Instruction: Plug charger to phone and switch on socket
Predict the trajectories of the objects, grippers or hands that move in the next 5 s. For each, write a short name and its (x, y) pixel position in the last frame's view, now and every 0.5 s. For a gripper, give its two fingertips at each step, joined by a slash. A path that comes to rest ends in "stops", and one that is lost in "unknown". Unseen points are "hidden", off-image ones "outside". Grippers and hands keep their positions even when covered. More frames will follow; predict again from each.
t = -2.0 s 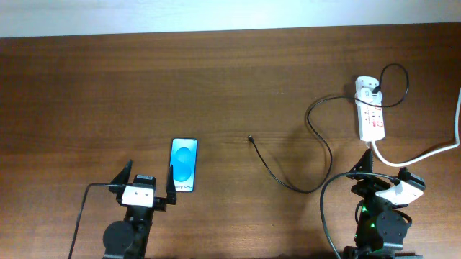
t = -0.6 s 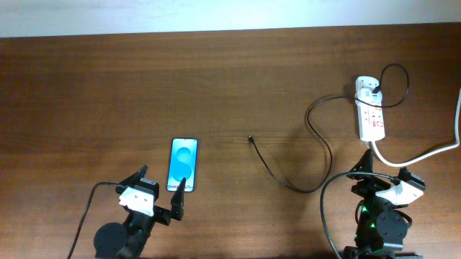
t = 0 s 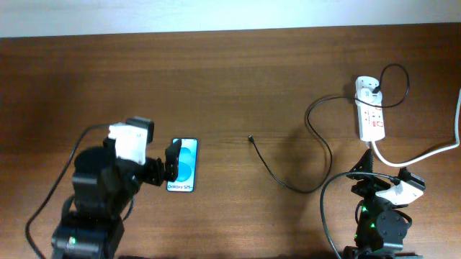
blue-screen phone: (183, 165) (183, 165) (183, 165) (183, 165) (183, 165) (183, 165) (183, 165) (183, 165) (183, 165) (182, 159) (182, 152)
robot's left gripper: (139, 133)/(180, 142) (152, 145)/(187, 150) (150, 145)/(185, 144) (163, 159)/(196, 160) (165, 164)/(198, 165) (167, 163)/(199, 166) (167, 167)/(199, 170) (169, 162)/(200, 164) (171, 161)/(200, 163) (170, 166)/(199, 168) (172, 168)/(197, 169)

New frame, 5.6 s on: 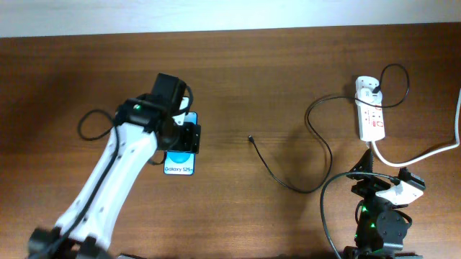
blue-screen phone: (181, 143) (183, 151) (187, 148) (189, 140) (191, 135) (195, 133) (198, 133) (203, 135) (203, 133) (204, 130) (203, 135)
robot's left gripper: (169, 143)/(197, 144) (169, 159)/(197, 150) (174, 159)/(199, 143) (181, 146)/(202, 125) (182, 144)/(201, 121) (182, 143)/(200, 119) (186, 141)/(203, 117) (191, 143)/(209, 120) (191, 143)/(209, 119) (189, 145)/(212, 114) (145, 154)/(183, 139)
robot's right gripper: (369, 151)/(403, 168) (361, 151)/(394, 165) (293, 189)/(303, 176) (269, 187)/(277, 179) (220, 165)/(229, 155) (204, 142)/(213, 135) (199, 142)/(207, 138) (200, 141)/(206, 138) (204, 139)/(205, 138) (203, 138)/(203, 138) (214, 134)/(214, 134)

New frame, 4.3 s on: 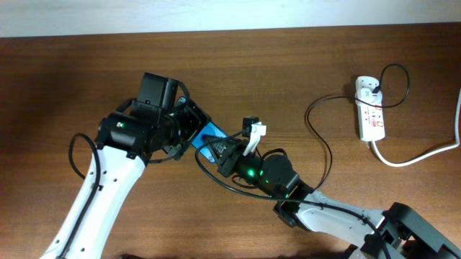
blue-screen phone: (202, 132) (207, 128) (196, 145) (193, 151) (196, 150) (198, 150) (196, 146) (191, 147) (182, 160) (179, 168) (182, 171)
robot's left gripper: (191, 141)/(209, 118) (178, 134)/(208, 112) (118, 181)/(157, 166) (129, 202)/(147, 166) (166, 179)/(171, 148) (193, 153)/(195, 138) (194, 149)/(195, 141) (191, 147)/(192, 145) (178, 161)/(178, 160) (178, 164)/(179, 163) (184, 170)/(185, 170)
robot's right gripper: (205, 137)/(205, 136) (212, 133)/(212, 133) (204, 151)/(204, 151) (203, 155)/(203, 155) (203, 155)/(203, 155) (204, 153)/(204, 153) (203, 150)/(203, 150) (203, 148)/(202, 158) (208, 159)/(214, 183) (215, 168)/(236, 178) (229, 148)/(257, 145)

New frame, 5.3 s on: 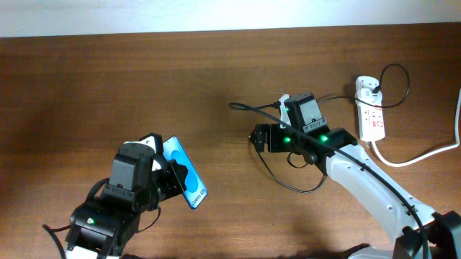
blue-screen phone: (184, 173) (184, 173) (184, 173) (184, 173) (189, 167) (201, 150) (214, 134) (227, 115) (218, 101) (210, 101) (210, 104)
black charger cable: (321, 137) (321, 137) (321, 137) (321, 137) (323, 139) (327, 142) (330, 146) (329, 152) (327, 144) (325, 133) (325, 131)
robot's left gripper: (184, 170)/(185, 170) (184, 170)/(185, 170) (184, 170)/(185, 170) (184, 171)/(185, 170) (184, 171)/(185, 170) (184, 171)/(185, 170) (226, 127)/(227, 128) (238, 111)/(239, 112) (236, 105)/(237, 106) (212, 99)/(212, 99) (215, 103)/(215, 103)
robot's right gripper: (252, 135)/(282, 134) (253, 143)/(269, 148) (248, 148)/(261, 154) (243, 145)/(251, 150) (248, 141)/(254, 145) (249, 151)/(249, 151) (263, 188)/(263, 188) (259, 203)/(259, 203) (244, 199)/(244, 198) (240, 152)/(240, 152) (240, 150)/(240, 150)

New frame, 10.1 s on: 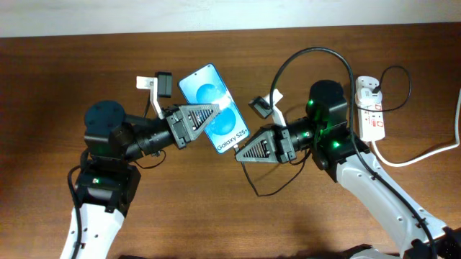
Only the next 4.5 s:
blue-screen phone: (214, 109) (214, 110) (223, 120) (198, 115) (186, 111) (195, 114) (197, 114) (193, 113) (194, 136) (192, 142)
black charger cable: (323, 135) (324, 134) (326, 138) (317, 137) (311, 136) (312, 138) (312, 139) (311, 137) (307, 145) (304, 146)
robot's left gripper: (220, 110)/(220, 110) (219, 119)/(220, 119) (232, 116)/(233, 117) (178, 105)/(178, 105) (184, 108)/(184, 108) (202, 114)/(202, 114) (202, 115)/(202, 115) (210, 122)/(210, 122) (187, 121)/(187, 121) (192, 139)/(193, 138)
robot's right gripper: (237, 155)/(237, 155) (236, 155)/(236, 155) (238, 141)/(237, 140) (232, 141)/(228, 134) (208, 157)/(208, 157) (212, 166)/(212, 166) (212, 167)/(212, 166) (210, 152)/(209, 150) (247, 111)/(244, 108) (265, 72)/(277, 64)

